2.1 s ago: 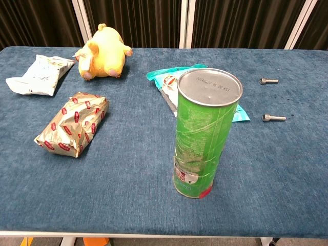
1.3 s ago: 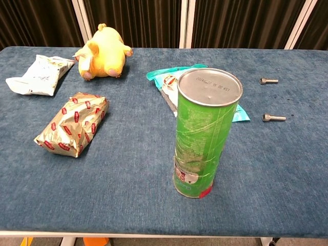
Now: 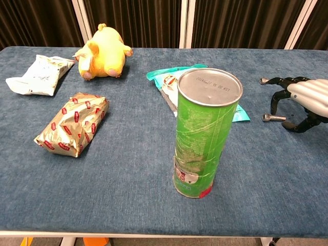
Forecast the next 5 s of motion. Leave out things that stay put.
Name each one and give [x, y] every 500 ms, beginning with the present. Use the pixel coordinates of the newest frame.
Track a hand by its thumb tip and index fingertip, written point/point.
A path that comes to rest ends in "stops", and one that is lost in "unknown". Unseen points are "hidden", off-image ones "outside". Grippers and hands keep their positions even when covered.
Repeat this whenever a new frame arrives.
silver socket head bolt: [273, 118] [276, 120] [282, 113] [287, 108] [293, 104] [295, 110] stops
right robot hand: [283, 124]/[273, 113] [284, 123]/[279, 116] [291, 114]/[286, 107] [294, 109]/[291, 103] [299, 104]/[296, 98] [302, 108]/[298, 103] [300, 109]/[297, 104] [306, 104]/[288, 84] [315, 82]/[300, 59] [297, 82]/[285, 67] [279, 85]/[271, 74]

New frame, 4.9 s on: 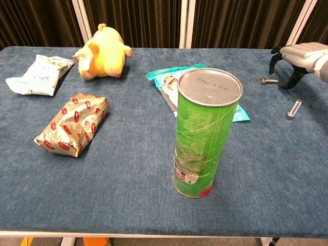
silver socket head bolt: [268, 81] [269, 81] [269, 83] [270, 82] [272, 79] [276, 79] [280, 79] [290, 77] [291, 85] stops
right robot hand: [280, 85]/[271, 73] [276, 87]/[272, 78] [277, 87]/[273, 80] [277, 84]/[274, 79] [279, 79]/[277, 74] [283, 78]/[280, 73] [288, 78]/[284, 73] [296, 75]/[293, 70] [297, 81]/[294, 77] [295, 82]/[293, 77] [296, 79]/[282, 66]

